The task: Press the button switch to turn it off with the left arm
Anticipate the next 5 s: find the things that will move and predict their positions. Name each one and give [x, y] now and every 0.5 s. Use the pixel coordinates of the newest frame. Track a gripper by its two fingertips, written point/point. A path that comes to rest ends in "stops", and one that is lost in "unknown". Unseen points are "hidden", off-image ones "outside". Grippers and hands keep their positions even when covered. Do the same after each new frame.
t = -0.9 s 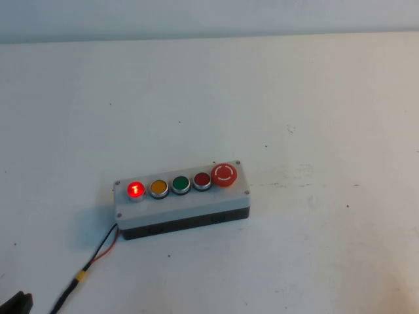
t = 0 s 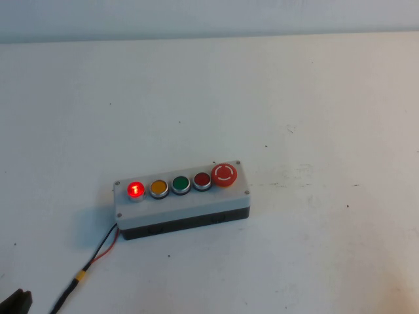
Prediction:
robot's left gripper: [26, 297]/[26, 297] [27, 297]/[27, 297] [24, 291]/[24, 291] [5, 263]/[5, 263] outside [100, 206]/[100, 206] [132, 176]/[132, 176] [136, 177]/[136, 177] [134, 176]/[134, 176] [132, 178]/[132, 178] [133, 184]/[133, 184]

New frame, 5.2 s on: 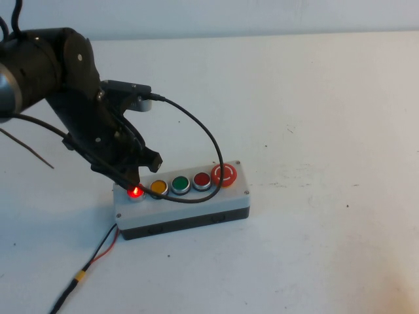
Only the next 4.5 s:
robot's left gripper: [134, 186]/[134, 186] [120, 156]/[120, 156] [54, 192]/[54, 192] [29, 232]/[29, 232] outside [21, 288]/[21, 288] [26, 299]/[26, 299] stops

